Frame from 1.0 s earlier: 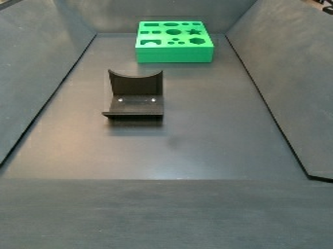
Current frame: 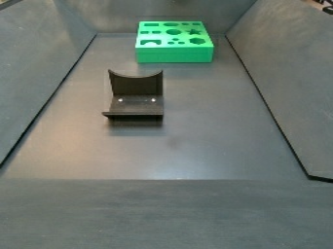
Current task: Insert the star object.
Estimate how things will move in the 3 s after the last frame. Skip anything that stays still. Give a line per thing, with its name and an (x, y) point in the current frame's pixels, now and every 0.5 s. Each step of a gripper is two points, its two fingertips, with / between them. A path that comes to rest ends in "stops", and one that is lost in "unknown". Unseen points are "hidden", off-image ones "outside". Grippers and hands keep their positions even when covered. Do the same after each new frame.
brown star peg: hidden hidden (193, 11) (194, 14) (196, 17) (196, 20) (196, 23)
robot gripper: outside outside (184, 11)/(203, 14) (185, 15)/(203, 19) (186, 20)/(204, 24) (187, 24)/(204, 27) (186, 28)/(204, 31)

